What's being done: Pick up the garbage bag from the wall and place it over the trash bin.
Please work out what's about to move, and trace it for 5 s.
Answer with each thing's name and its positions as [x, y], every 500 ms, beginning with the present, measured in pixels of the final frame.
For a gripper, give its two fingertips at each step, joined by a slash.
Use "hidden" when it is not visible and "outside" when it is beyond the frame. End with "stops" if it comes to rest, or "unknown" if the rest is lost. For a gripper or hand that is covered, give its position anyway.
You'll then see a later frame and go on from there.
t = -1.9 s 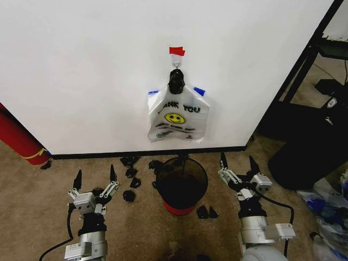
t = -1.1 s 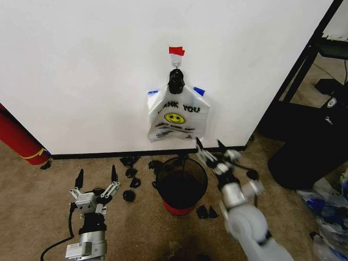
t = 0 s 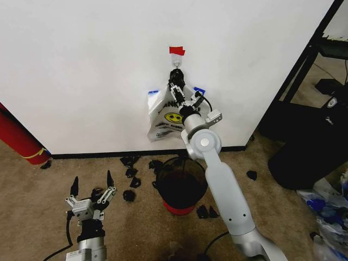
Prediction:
translucent smiley plastic bag with blue edges: [178, 111] [178, 111] [178, 110] [178, 108] [185, 112] [201, 119] [208, 128] [210, 134] [209, 136] [200, 126] [193, 121]
robot's left gripper: [78, 177]/[107, 171] [81, 179]/[110, 173] [81, 180]/[110, 173] [84, 179]/[112, 173] [86, 178]/[114, 173] [90, 177]/[117, 171] [90, 177]/[117, 172] [91, 177]/[117, 172] [93, 179]/[119, 173] [98, 176]/[125, 171] [134, 146]/[158, 147]
robot's right gripper: [175, 91]/[170, 81] [173, 88]/[172, 87] [176, 93]/[176, 93] [185, 112]/[185, 112] [197, 135]/[197, 135] [213, 152]/[213, 152] [218, 174]/[218, 174] [224, 189]/[224, 189] [231, 204]/[231, 204] [221, 181]/[221, 181] [218, 148]/[217, 148]

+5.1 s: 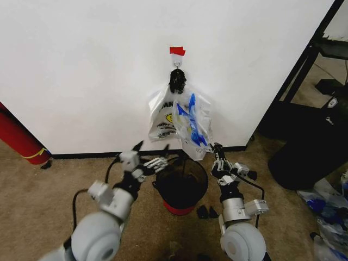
translucent smiley plastic bag with blue edges: [193, 121] [196, 121] [197, 121] [197, 121] [202, 120] [199, 121] [199, 121] stops
robot's left gripper: [149, 142]/[173, 146] [186, 135]/[206, 146] [192, 125]/[213, 135] [195, 132]/[213, 140] [201, 133]/[214, 138] [203, 132]/[219, 138] [201, 134]/[215, 141] [200, 139]/[210, 144] [194, 138]/[211, 146] [205, 137]/[212, 140] [209, 136]/[209, 136]
robot's right gripper: [217, 148]/[217, 148] [232, 147]/[232, 147] [235, 148]/[235, 148] [236, 148]/[236, 148] [236, 149]/[236, 149] [238, 149]/[238, 149] [238, 149]/[238, 149] [237, 149]/[237, 149] [235, 148]/[235, 148] [236, 149]/[236, 148] [239, 149]/[239, 149]

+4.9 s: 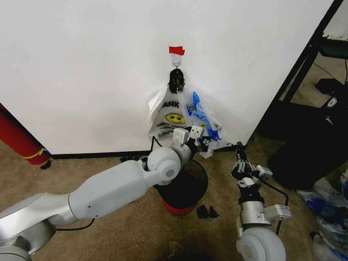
translucent smiley plastic bag with blue edges: [202, 120] [198, 121] [193, 124] [190, 124] [189, 125] [189, 125] [189, 124] [191, 122] [192, 131] [198, 141] [199, 139]
robot's left gripper: [209, 137]/[211, 138] [201, 133]/[201, 133] [189, 133]/[189, 133] [189, 135]/[190, 135] [189, 135]/[190, 135] [189, 136]/[189, 136] [188, 135]/[188, 135] [172, 125]/[172, 125] [163, 140]/[163, 140] [163, 161]/[163, 162] [165, 145]/[169, 145]
robot's right gripper: [239, 149]/[239, 149] [240, 149]/[240, 149] [241, 152]/[239, 151] [243, 128]/[229, 135] [214, 122]/[198, 138] [203, 123]/[196, 131] [202, 126]/[202, 127] [211, 119]/[211, 119] [221, 134]/[221, 134] [227, 150]/[226, 150] [232, 141]/[231, 141]

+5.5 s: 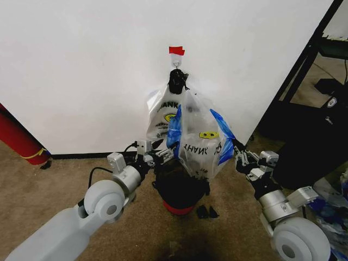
translucent smiley plastic bag with blue edges: [200, 136] [198, 136] [198, 137] [194, 146] [189, 154] [185, 166] [182, 175] [179, 176] [177, 175] [182, 176] [182, 181]
robot's left gripper: [162, 141]/[177, 142] [166, 140]/[173, 140] [170, 140]/[170, 140] [163, 157]/[163, 157] [157, 147]/[157, 147] [159, 157]/[159, 157] [157, 170]/[157, 170] [150, 175]/[150, 175] [147, 175]/[147, 175] [148, 181]/[149, 181] [145, 199]/[145, 199]
robot's right gripper: [233, 140]/[233, 140] [233, 141]/[233, 141] [231, 142]/[231, 142] [230, 158]/[230, 158] [229, 151]/[229, 151] [216, 166]/[216, 166] [216, 175]/[216, 175] [214, 182]/[214, 182] [207, 182]/[207, 182] [217, 183]/[217, 183] [213, 189]/[213, 189]

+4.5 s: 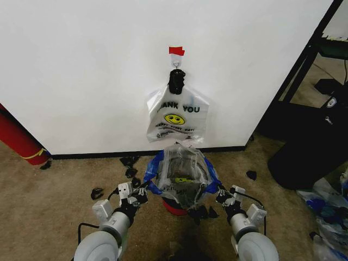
translucent smiley plastic bag with blue edges: [182, 176] [182, 181] [182, 186] [183, 191] [183, 190] stops
robot's left gripper: [148, 181]/[149, 181] [145, 199]/[145, 199] [145, 207]/[146, 207] [149, 206]/[149, 206] [149, 202]/[149, 202] [146, 209]/[151, 209] [140, 213]/[157, 215] [132, 180]/[155, 183] [136, 152]/[155, 157] [154, 150]/[170, 156] [161, 157]/[173, 160]
robot's right gripper: [217, 183]/[217, 183] [213, 189]/[213, 189] [214, 191]/[214, 191] [212, 187]/[212, 187] [213, 180]/[213, 180] [217, 186]/[214, 185] [230, 183]/[215, 185] [254, 185]/[230, 191] [277, 180]/[248, 182] [303, 193]/[271, 188] [310, 191]/[278, 184]

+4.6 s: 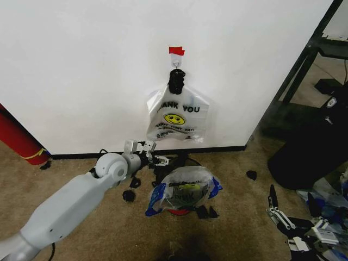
translucent smiley plastic bag with blue edges: [184, 190] [185, 189] [186, 187] [185, 186] [179, 182] [173, 178] [172, 181] [171, 184] stops
black mesh trash bin with red base: [181, 185] [181, 184] [182, 183] [180, 182] [172, 179] [163, 177] [163, 180] [163, 183] stops
robot's left gripper: [155, 151]/[171, 157] [163, 159]/[173, 162] [170, 163]/[172, 163] [169, 160]/[169, 160] [150, 158]/[151, 158] [142, 168]/[143, 167] [142, 172]/[143, 172] [140, 180]/[146, 176] [121, 170]/[139, 164] [113, 152]/[137, 151] [89, 161]/[115, 157]
robot's right gripper: [304, 193]/[272, 188] [311, 191]/[279, 183] [314, 192]/[282, 183] [314, 188]/[281, 180] [302, 186]/[272, 178] [293, 185]/[264, 178] [292, 184]/[263, 178] [290, 183]/[261, 177] [280, 177]/[253, 172] [243, 184]/[222, 180] [218, 173]/[199, 168]

